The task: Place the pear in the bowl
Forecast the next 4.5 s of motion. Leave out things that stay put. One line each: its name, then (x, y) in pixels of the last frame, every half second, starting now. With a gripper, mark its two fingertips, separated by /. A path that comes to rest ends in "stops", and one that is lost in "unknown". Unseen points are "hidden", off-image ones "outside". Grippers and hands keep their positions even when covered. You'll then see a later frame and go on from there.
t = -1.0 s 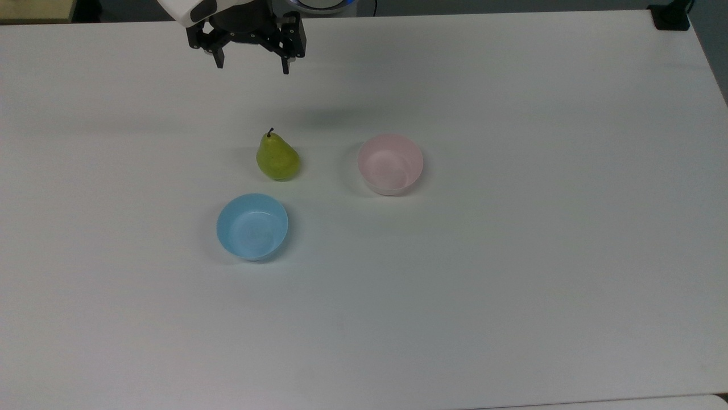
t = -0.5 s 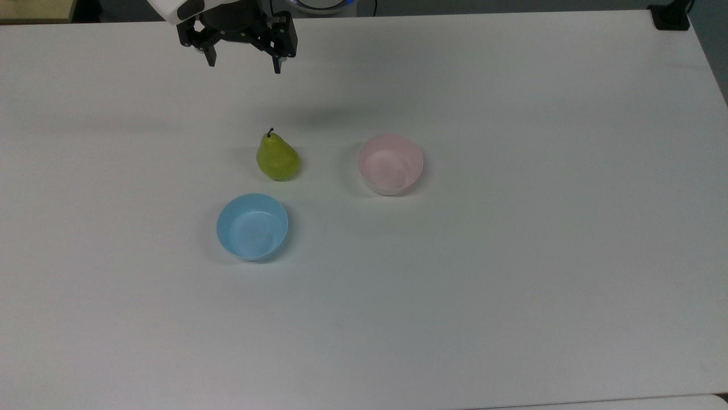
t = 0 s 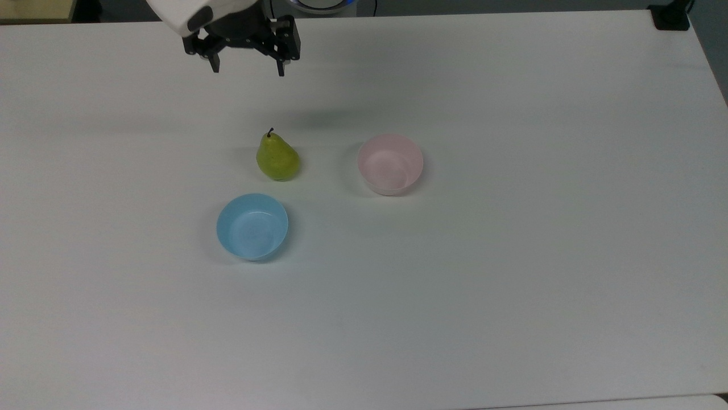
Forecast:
green pear: (278, 157) (278, 157) (278, 157) (283, 157) (285, 153) (328, 142) (396, 151) (400, 164) stops
gripper: (223, 69)/(281, 73) (254, 107)/(308, 108) (254, 140)/(304, 140) (265, 157)/(307, 156) (264, 156)/(303, 153) (307, 144)/(349, 139) (380, 158)/(417, 150) (379, 167)/(424, 157) (318, 140)/(372, 136) (225, 91)/(282, 100)

